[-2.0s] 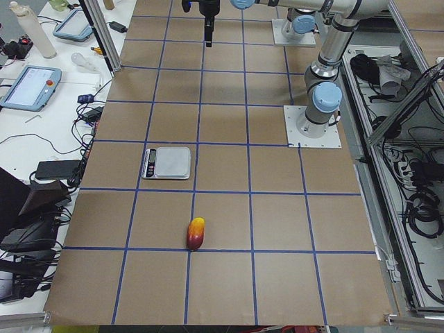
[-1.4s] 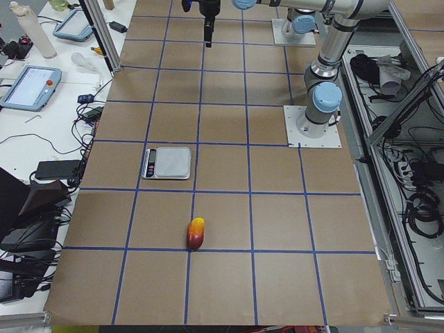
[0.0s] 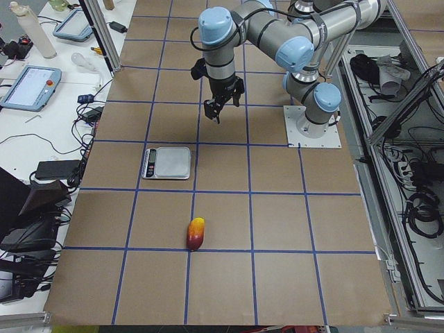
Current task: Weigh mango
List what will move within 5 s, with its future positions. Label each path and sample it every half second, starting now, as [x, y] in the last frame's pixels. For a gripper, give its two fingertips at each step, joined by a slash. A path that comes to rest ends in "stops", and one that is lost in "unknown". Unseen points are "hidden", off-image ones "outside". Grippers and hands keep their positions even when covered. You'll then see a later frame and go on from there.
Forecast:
red and yellow mango: [196, 234] [196, 234] [196, 234] [196, 234] [196, 234] [196, 234] [196, 234] [196, 234] [195, 234] [193, 231] [187, 217]
black two-finger gripper: [219, 123]/[237, 106] [206, 175]/[231, 162] [194, 203]/[221, 195] [182, 228]/[209, 226] [181, 233]/[208, 232] [181, 235]/[209, 235] [183, 236]/[209, 236] [185, 236]/[208, 236] [187, 235]/[204, 236] [185, 232]/[202, 233] [178, 219]/[196, 219]

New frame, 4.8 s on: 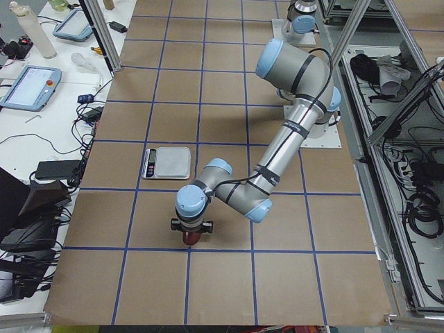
red and yellow mango: [192, 229] [178, 199] [171, 173] [169, 164] [169, 162] stops
black two-finger gripper: [184, 230]/[201, 231] [170, 200]/[187, 200] [163, 173]/[180, 173] [161, 165]/[179, 165] [159, 163]/[179, 163] [158, 160]/[180, 160] [158, 156]/[181, 156] [158, 152]/[182, 152] [175, 125]/[201, 124] [194, 106]/[220, 101] [202, 88]/[224, 79]

